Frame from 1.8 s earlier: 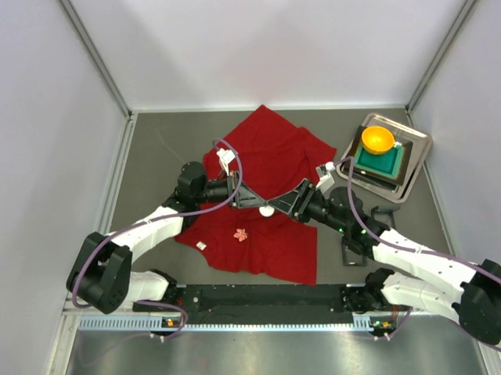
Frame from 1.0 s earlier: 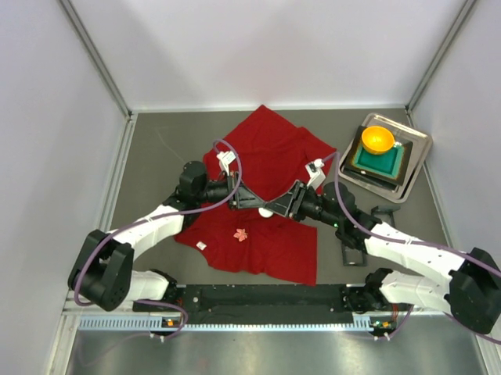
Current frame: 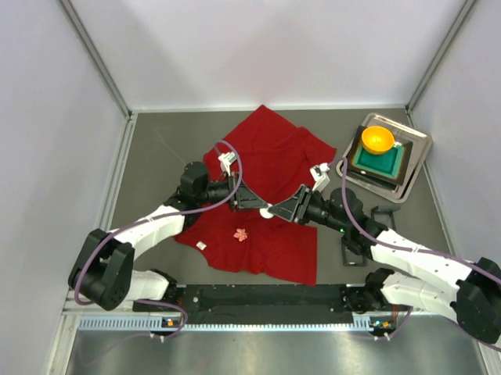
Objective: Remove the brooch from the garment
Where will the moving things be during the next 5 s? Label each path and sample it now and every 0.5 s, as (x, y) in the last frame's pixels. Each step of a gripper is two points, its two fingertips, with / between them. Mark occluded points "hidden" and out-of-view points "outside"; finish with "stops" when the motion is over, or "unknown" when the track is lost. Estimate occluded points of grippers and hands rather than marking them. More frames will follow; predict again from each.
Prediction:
left gripper: (268, 205)/(266, 207) (265, 201)/(263, 204) (258, 200)/(257, 206) (259, 208)/(258, 210) stops

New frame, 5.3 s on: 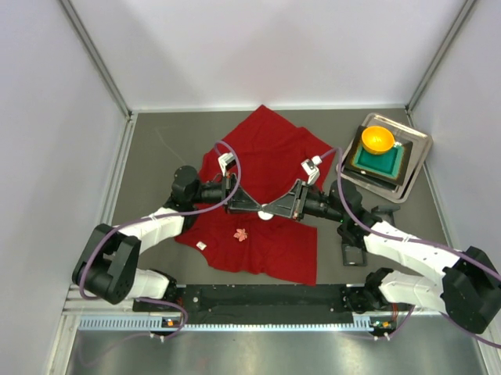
round white brooch: (265, 213) (265, 213) (264, 216) (262, 217) (262, 211) (265, 216) (270, 208) (273, 201) (277, 195) hidden hidden
left gripper: (262, 207)/(261, 210) (262, 208)/(260, 211) (261, 210)/(259, 213) (259, 211)/(257, 214) (259, 205)/(257, 208) (262, 210)/(260, 213) (267, 203)/(265, 206) (271, 199)/(269, 202) (275, 195)/(273, 198) (278, 198)/(276, 202) (281, 201)/(280, 206)
right gripper: (262, 207)/(263, 210) (262, 208)/(262, 211) (261, 211)/(261, 214) (259, 212)/(259, 215) (259, 206)/(260, 209) (261, 210)/(262, 213) (271, 209)/(272, 212) (274, 200)/(276, 204) (278, 191)/(281, 197) (279, 195)/(281, 199) (279, 197)/(282, 202)

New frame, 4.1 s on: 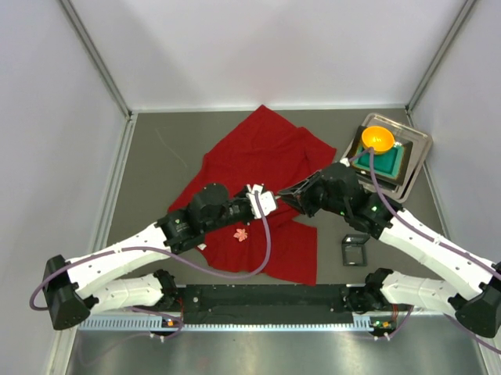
round white brooch: (278, 197) hidden hidden hidden (301, 205) hidden hidden hidden hidden hidden hidden
left gripper: (276, 196)/(274, 200) (279, 199)/(277, 203) (282, 202)/(280, 206) (283, 204)/(282, 209) (275, 201)/(270, 205) (285, 204)/(284, 210) (276, 206)/(288, 224) (276, 209)/(288, 227) stops
right gripper: (279, 193)/(281, 198) (279, 195)/(282, 200) (279, 198)/(282, 203) (282, 200)/(285, 205) (316, 207)/(318, 212) (382, 227)/(385, 233) (384, 235)/(386, 240) (383, 228)/(383, 234) (383, 220)/(381, 227) (384, 216)/(381, 224) (386, 213)/(382, 221)

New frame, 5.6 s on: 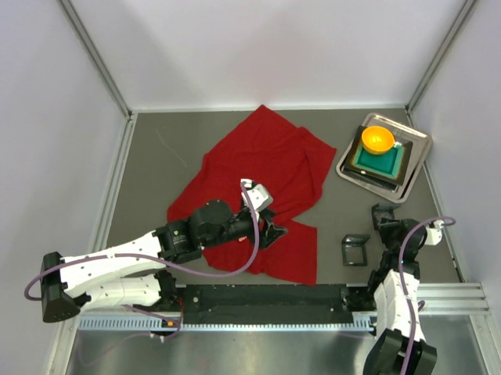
left gripper: (276, 213)/(287, 230) (276, 213)/(287, 231) (269, 203)/(280, 215) (238, 218)/(241, 222) (226, 228)/(224, 234) (217, 242)/(213, 249) (217, 240)/(212, 248) (223, 231)/(218, 239) (236, 225)/(228, 233) (243, 230)/(237, 237) (249, 235)/(245, 242)
right gripper: (382, 219)/(380, 225) (380, 217)/(380, 228) (392, 208)/(392, 218) (277, 202)/(278, 210) (239, 229)/(250, 246) (227, 236)/(238, 247) (230, 234)/(241, 245) (237, 231)/(246, 241) (244, 231)/(247, 240) (268, 227)/(275, 236) (283, 226)/(292, 235)

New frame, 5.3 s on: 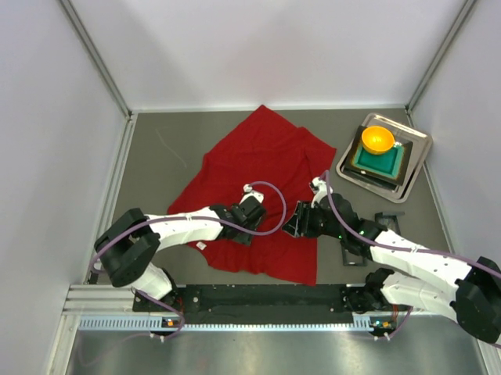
left gripper: (252, 237)/(247, 245) (245, 234)/(240, 240) (240, 230)/(236, 237) (236, 230)/(233, 237) (239, 231)/(235, 238) (241, 231)/(236, 237) (236, 230)/(232, 236) (231, 226)/(228, 231) stops
right gripper: (283, 227)/(293, 236) (269, 229)/(279, 234) (248, 219)/(252, 224) (241, 227)/(245, 232) (242, 231)/(245, 236) (241, 233)/(244, 238) (237, 229)/(239, 233) (231, 224)/(234, 227) (242, 220)/(247, 223) (242, 222)/(247, 225) (239, 226)/(243, 229)

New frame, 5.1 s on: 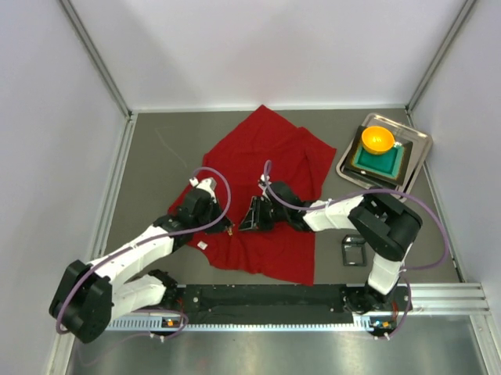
pink leaf-shaped brooch: (229, 230) (232, 226) (232, 225) (232, 226) (232, 226) (232, 226) (232, 234) (231, 241) stops
left gripper: (233, 224)/(228, 229) (233, 222)/(229, 228) (233, 221)/(230, 227) (233, 222)/(229, 228) (233, 222)/(229, 228) (233, 222)/(229, 228) (233, 230)/(230, 235) (233, 236)/(229, 241) stops
right gripper: (239, 227)/(243, 230) (238, 227)/(242, 230) (238, 225)/(242, 228) (236, 221)/(240, 224) (237, 223)/(241, 226) (236, 224)/(239, 227) (236, 231)/(240, 235) (235, 237)/(240, 241) (235, 238)/(240, 242) (236, 238)/(244, 243) (236, 237)/(246, 241)

